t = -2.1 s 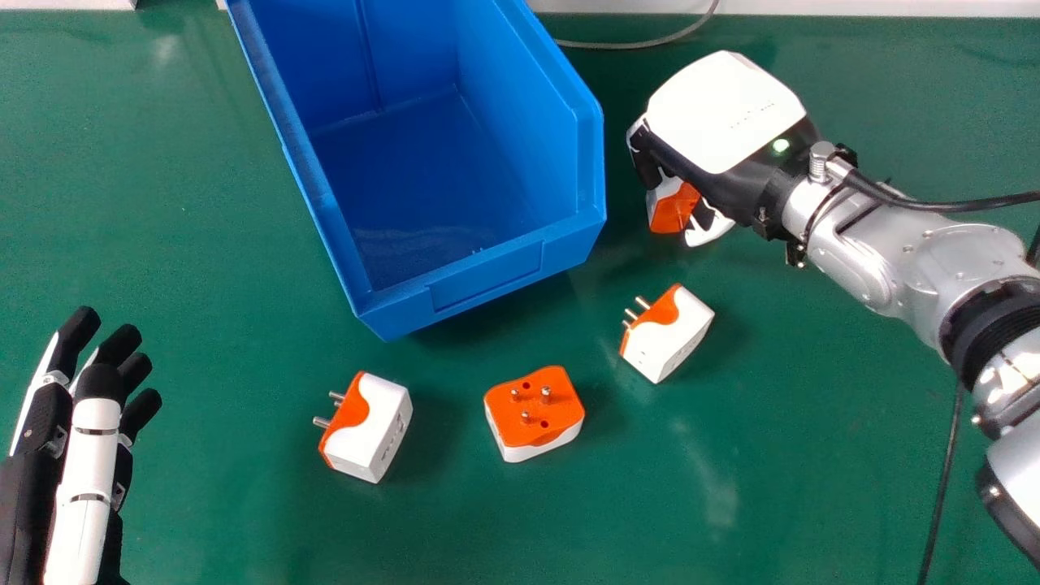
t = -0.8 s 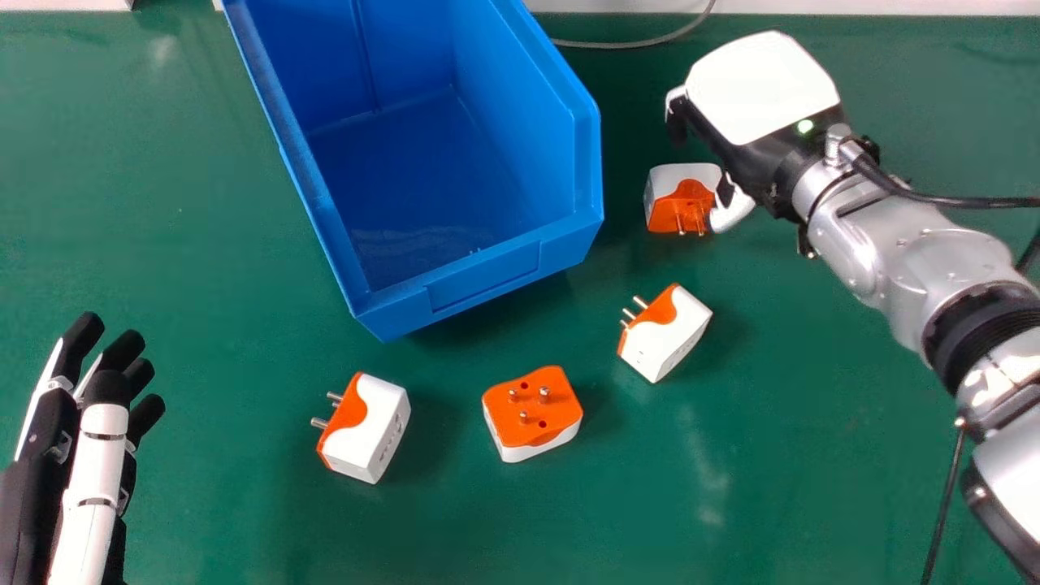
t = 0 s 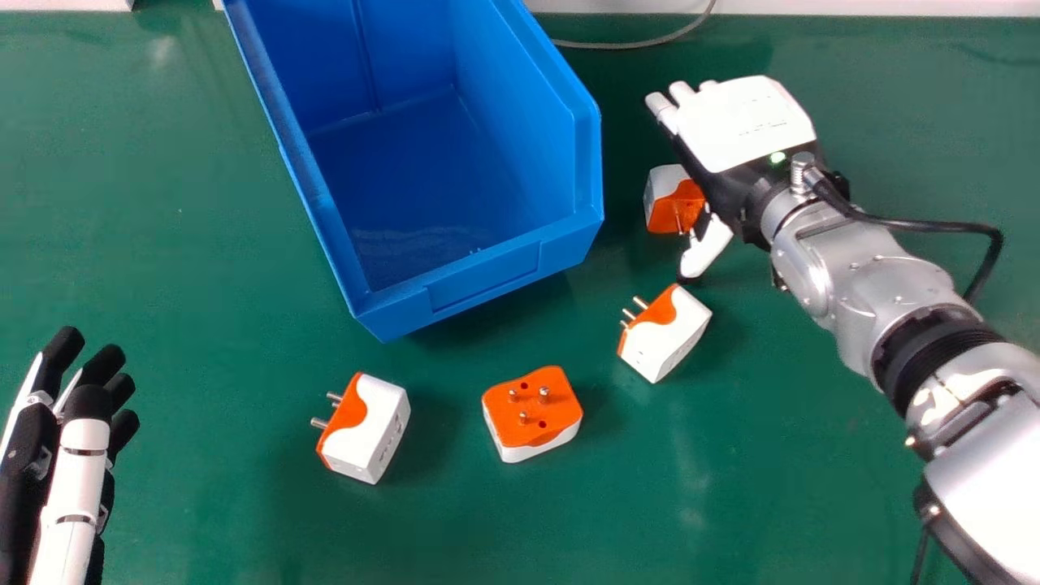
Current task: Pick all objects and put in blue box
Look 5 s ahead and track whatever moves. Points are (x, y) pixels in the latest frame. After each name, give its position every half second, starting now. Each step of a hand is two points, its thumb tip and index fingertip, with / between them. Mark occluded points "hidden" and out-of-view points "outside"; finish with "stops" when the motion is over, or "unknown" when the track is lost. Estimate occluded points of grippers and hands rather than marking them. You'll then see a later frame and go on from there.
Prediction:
white and orange plug adapter: (682, 198) (682, 198) (682, 206) (682, 213) (689, 228) (696, 235) (705, 229) (715, 222) (727, 203) (740, 181) (753, 159)
left robot hand: (89, 392)/(70, 335) (67, 405)/(49, 346) (57, 408)/(42, 347) (47, 411)/(36, 348) (40, 416)/(28, 351) (39, 418)/(26, 352) (45, 416)/(32, 352) (52, 413)/(39, 351) (73, 404)/(56, 344) (97, 392)/(76, 334) (120, 381)/(95, 325)
right robot hand: (686, 275)/(650, 102) (679, 283)/(640, 123) (677, 279)/(634, 144) (674, 276)/(627, 164) (678, 282)/(643, 192) (684, 285)/(656, 206) (692, 281)/(666, 199) (700, 277)/(676, 193) (712, 263)/(688, 175) (724, 247)/(701, 155) (737, 231)/(714, 134)

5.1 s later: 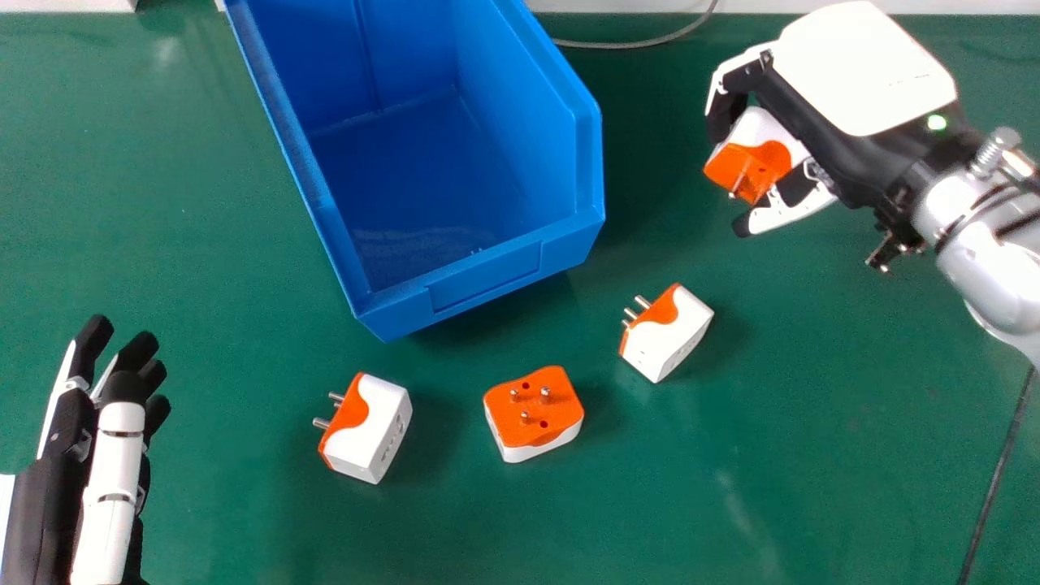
white and orange plug adapter: (756, 154) (732, 186) (680, 231) (617, 257) (559, 256) (502, 240) (470, 208) (452, 178) (434, 148) (460, 164) (467, 170)
left robot hand: (125, 379)/(99, 323) (139, 369)/(114, 314) (141, 353)/(117, 298) (138, 342)/(113, 285) (134, 333)/(107, 275) (130, 323)/(98, 265) (131, 324)/(103, 266) (134, 324)/(112, 267) (138, 325)/(120, 268) stops
right robot hand: (739, 228)/(717, 130) (714, 263)/(685, 159) (656, 311)/(630, 199) (594, 341)/(565, 219) (537, 342)/(505, 219) (483, 327)/(449, 210) (453, 288)/(419, 175) (435, 250)/(405, 146) (418, 213)/(392, 117) (442, 223)/(419, 130) (449, 230)/(427, 136)

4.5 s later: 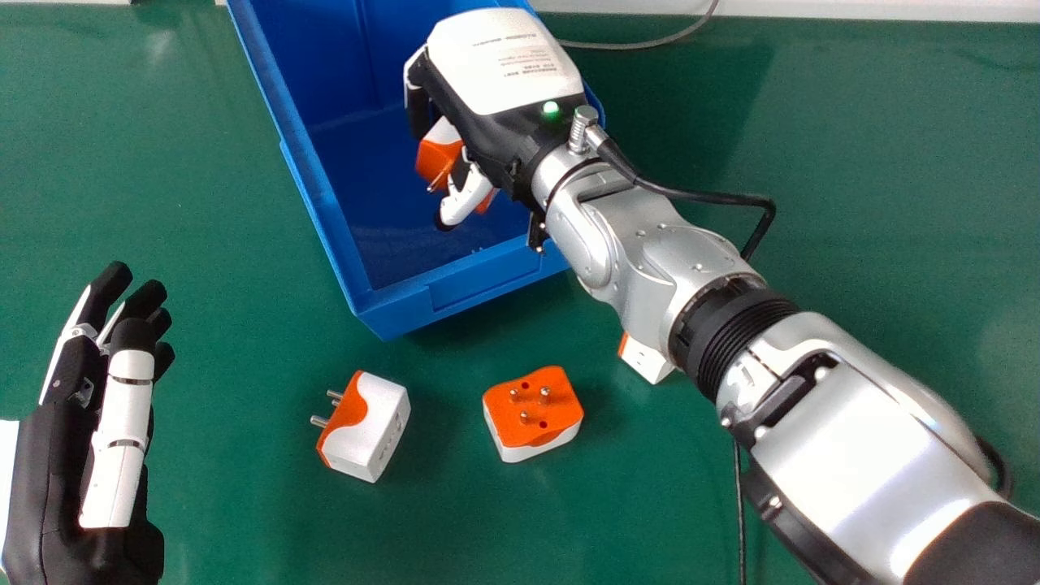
white and orange plug adapter: (460, 164) (467, 170) (471, 192) (475, 209) (467, 206) stops
left robot hand: (135, 327)/(119, 270) (135, 328)/(120, 269) (133, 325)/(119, 265) (147, 318)/(130, 258) (153, 317)/(134, 257) (157, 312)/(132, 250) (182, 305)/(148, 237) (203, 304)/(160, 230) (184, 327)/(137, 254) (164, 339)/(120, 274) (161, 337)/(118, 270)
right robot hand: (442, 223)/(419, 130) (449, 230)/(427, 136) (453, 249)/(431, 156) (456, 249)/(420, 110) (445, 246)/(410, 73) (417, 209)/(361, 16) (433, 210)/(379, 2) (477, 249)/(445, 26) (575, 368)/(606, 141) (619, 399)/(687, 184) (612, 400)/(692, 202)

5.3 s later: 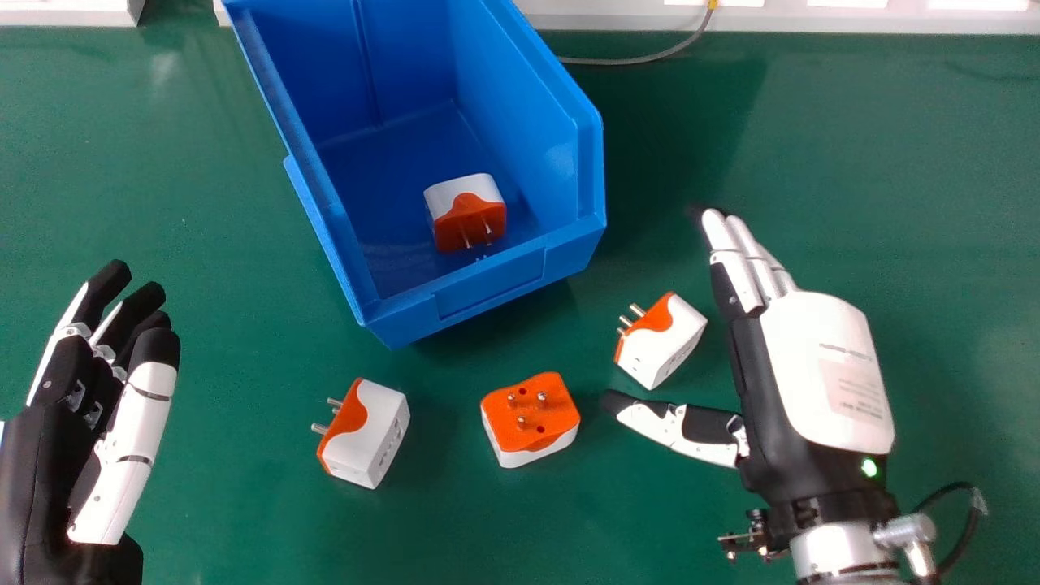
white and orange plug adapter: (660, 340) (660, 340) (661, 337) (661, 329) (659, 318) (656, 315) (653, 315) (648, 316) (644, 318) (649, 324) (654, 330)
right robot hand: (608, 401)/(695, 213) (619, 416)/(687, 257) (631, 400)/(694, 251) (642, 382)/(706, 244) (625, 369)/(717, 239) (613, 369)/(714, 241) (617, 370)/(704, 245) (619, 370)/(676, 253) (618, 372)/(646, 264) (622, 380)/(649, 273) (626, 387)/(651, 283)

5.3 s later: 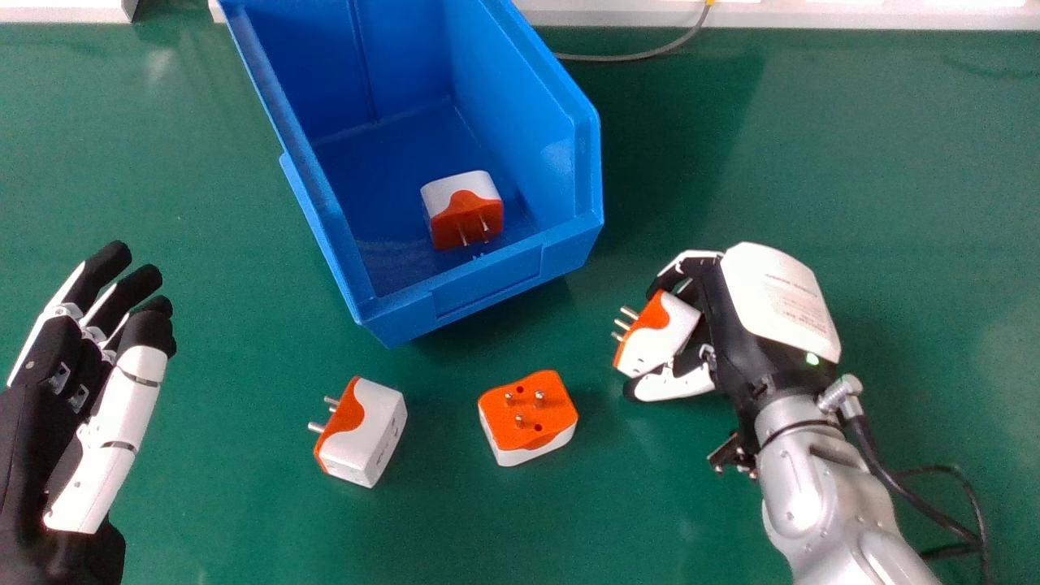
white and orange plug adapter: (656, 333) (662, 325) (645, 319) (576, 268) (496, 206) (427, 140) (416, 114) (422, 146) (434, 164) (445, 182) (456, 182)
blue plastic bin: (419, 148) (419, 148) (419, 148) (419, 148) (419, 148) (419, 148) (419, 148) (422, 145) (430, 145) (437, 145) (444, 144)
left robot hand: (153, 320)/(119, 250) (150, 321)/(117, 256) (155, 322)/(122, 255) (161, 313)/(128, 249) (166, 301)/(135, 240) (171, 292)/(140, 234) (174, 294)/(145, 237) (176, 297)/(148, 239) (175, 303)/(144, 243) stops
right robot hand: (629, 392)/(653, 289) (632, 386)/(659, 278) (611, 392)/(640, 265) (545, 347)/(566, 208) (469, 290)/(480, 141) (406, 226)/(406, 75) (401, 187)/(400, 57) (411, 215)/(413, 96) (424, 230)/(426, 115) (436, 246)/(439, 134) (448, 245)/(453, 135)

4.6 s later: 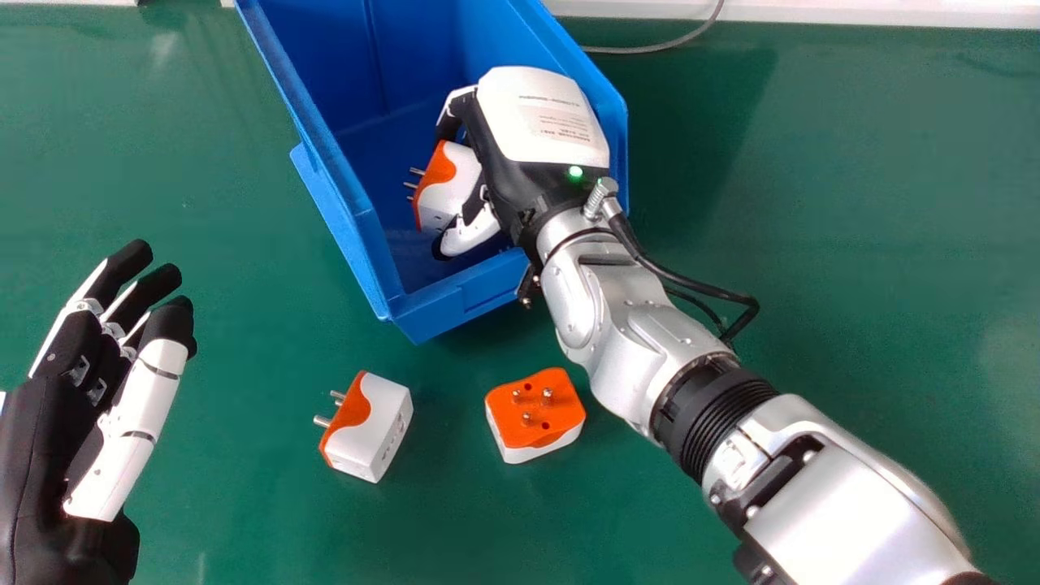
white and orange plug adapter: (447, 185) (459, 182) (471, 178) (466, 179) (437, 188) (427, 193) (429, 195) stops
left robot hand: (174, 309)/(140, 249) (172, 308)/(139, 247) (170, 306)/(137, 246) (170, 305)/(137, 244) (173, 304)/(138, 240) (179, 299)/(145, 235) (188, 291)/(157, 227) (196, 287)/(165, 226) (207, 298)/(172, 233) (222, 323)/(181, 249) (233, 337)/(195, 264)
right robot hand: (439, 249)/(442, 138) (451, 244)/(456, 134) (463, 239)/(470, 131) (463, 240)/(462, 115) (446, 250)/(423, 83) (447, 244)/(398, 48) (462, 229)/(380, 11) (507, 257)/(451, 4) (553, 331)/(562, 56) (563, 431)/(629, 182) (531, 498)/(594, 302)

